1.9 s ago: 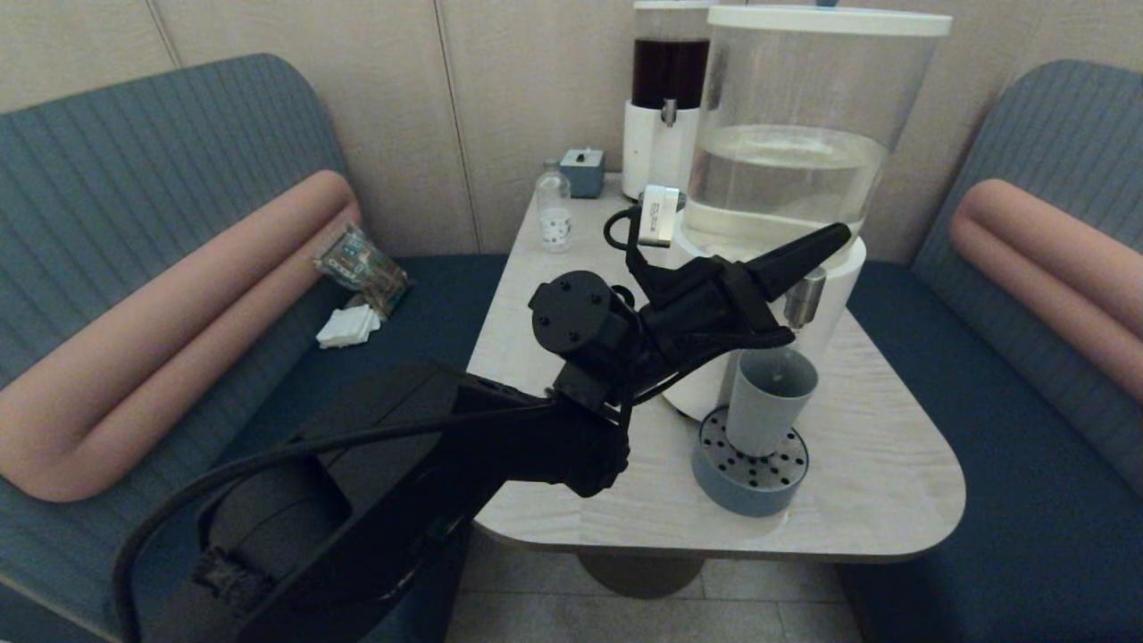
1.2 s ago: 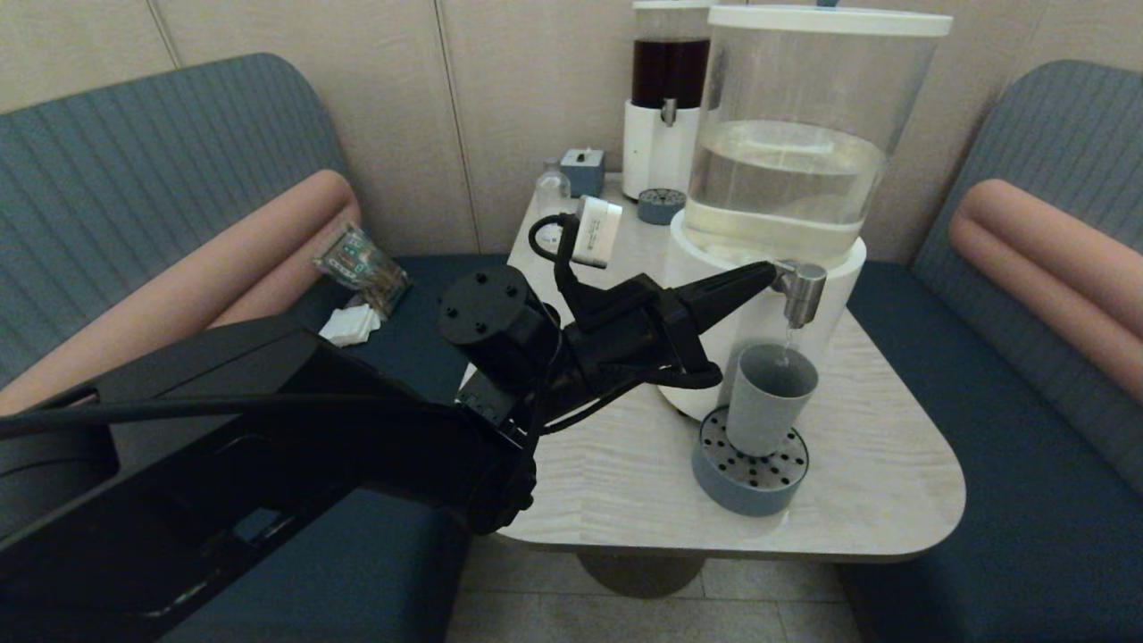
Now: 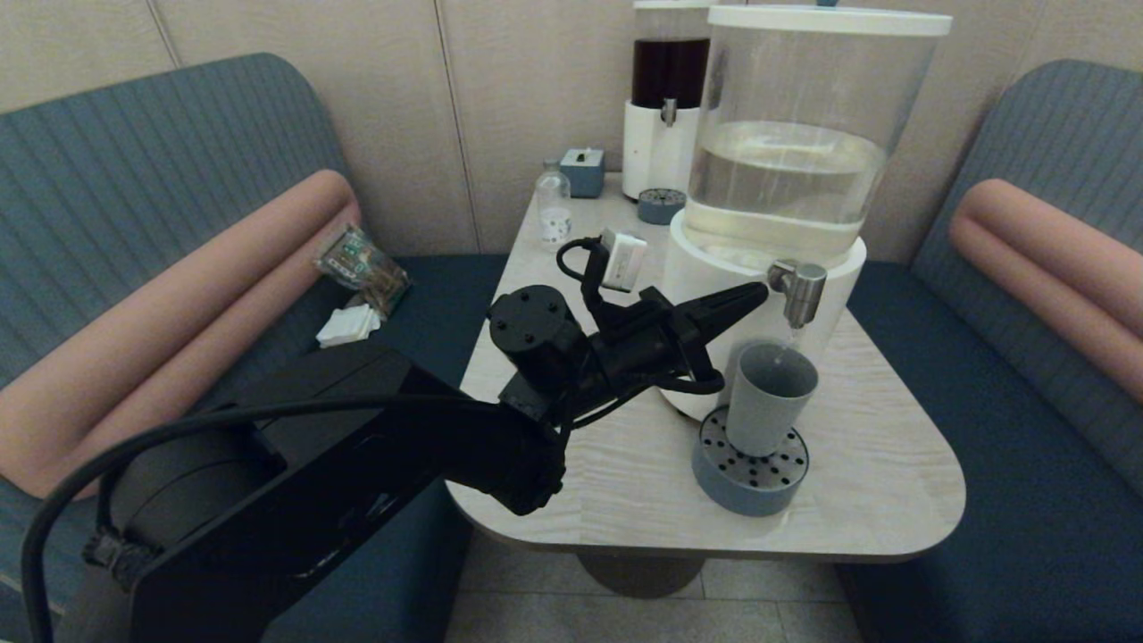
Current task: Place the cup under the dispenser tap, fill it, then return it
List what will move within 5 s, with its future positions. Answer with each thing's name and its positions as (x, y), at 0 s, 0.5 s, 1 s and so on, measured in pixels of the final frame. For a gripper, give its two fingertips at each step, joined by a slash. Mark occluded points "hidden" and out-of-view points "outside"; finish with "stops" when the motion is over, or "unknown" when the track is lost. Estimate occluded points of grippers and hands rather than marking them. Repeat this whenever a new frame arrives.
robot's left gripper: (755, 285)/(756, 285) (756, 284)/(758, 285) (756, 275)/(757, 275) (763, 266)/(764, 267) (767, 262)/(768, 262) (773, 258)/(774, 259) (790, 249)/(791, 250) (803, 262)/(805, 263) (810, 264)/(812, 265) (784, 213)/(786, 214) (620, 256)/(621, 256)

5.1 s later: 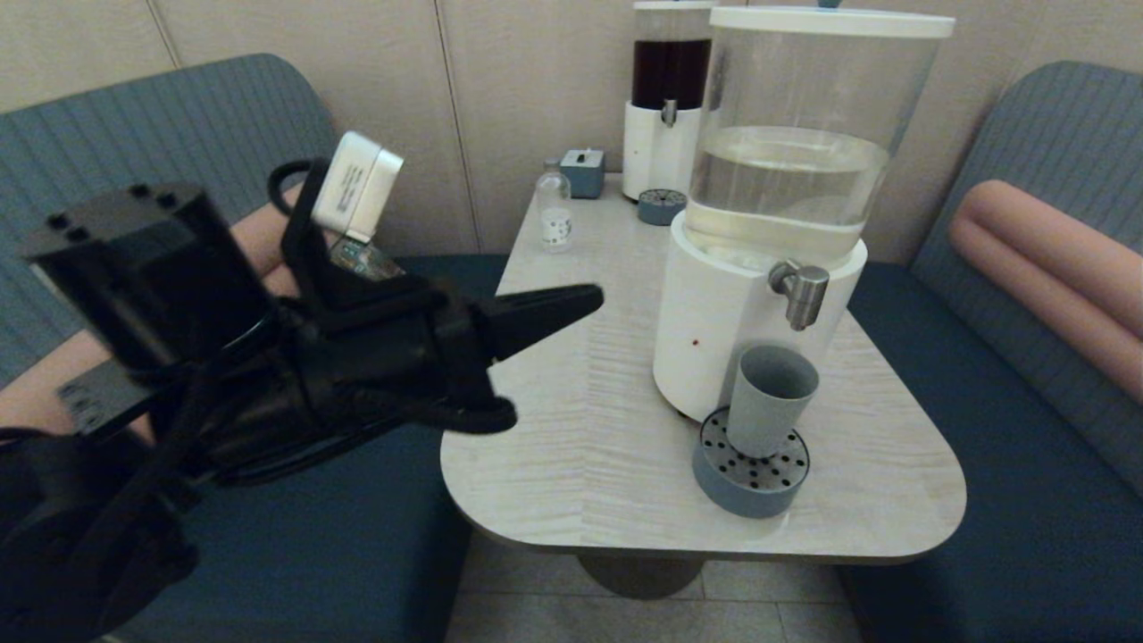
robot's left gripper: (593, 286)/(594, 287) (516, 376)/(547, 434) (563, 358)/(607, 432) (639, 375)/(688, 452) (693, 365)/(746, 437) (711, 356)/(764, 426) (722, 350)/(774, 419) (730, 349)/(782, 417) (741, 346)/(794, 412) (749, 354)/(789, 403) (754, 356)/(786, 396)

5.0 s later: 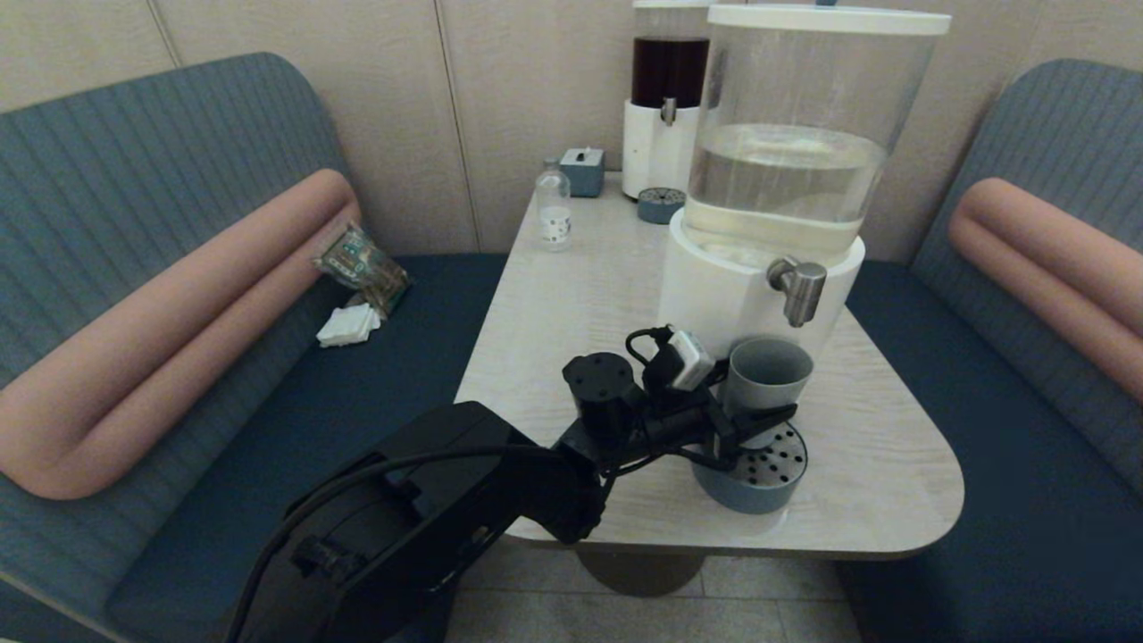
grey plastic cup: (763, 391) (758, 396) (686, 391) (550, 341) (509, 318) (509, 332) (511, 342) stops
robot's left gripper: (754, 356)/(786, 396) (751, 359)/(787, 401) (676, 355)/(711, 394) (541, 311)/(572, 337) (501, 293)/(530, 312) (503, 309)/(530, 327) (505, 320)/(532, 338) (500, 320)/(538, 346) (483, 356)/(526, 384) (434, 380)/(482, 413) (336, 363)/(345, 368)

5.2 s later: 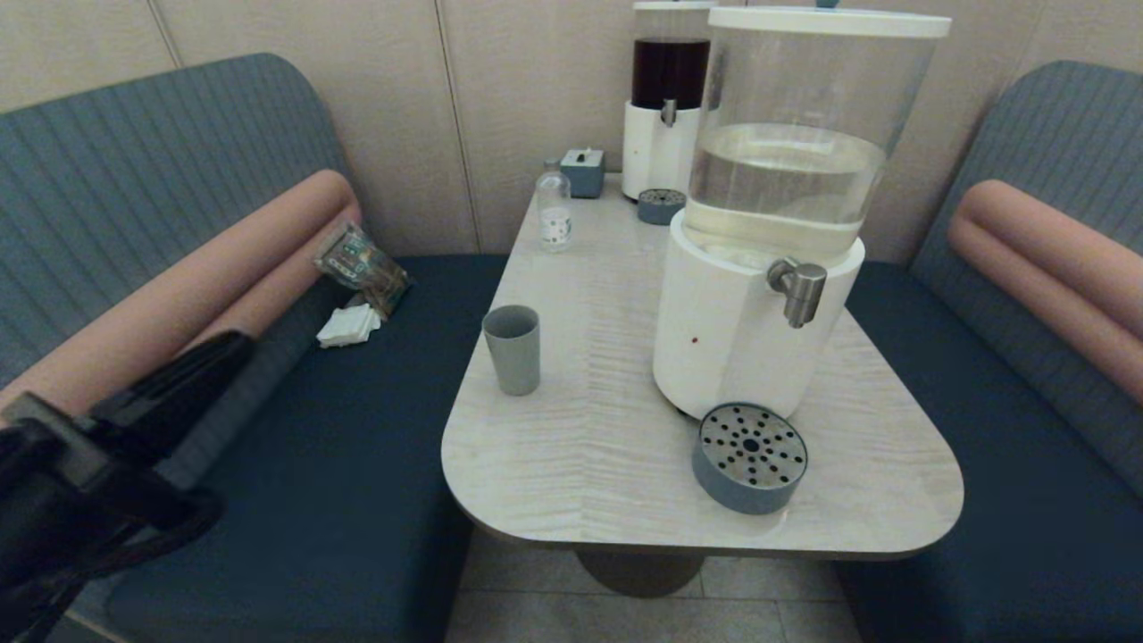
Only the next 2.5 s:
robot's left gripper: (232, 334)/(233, 335) outside outside outside outside outside

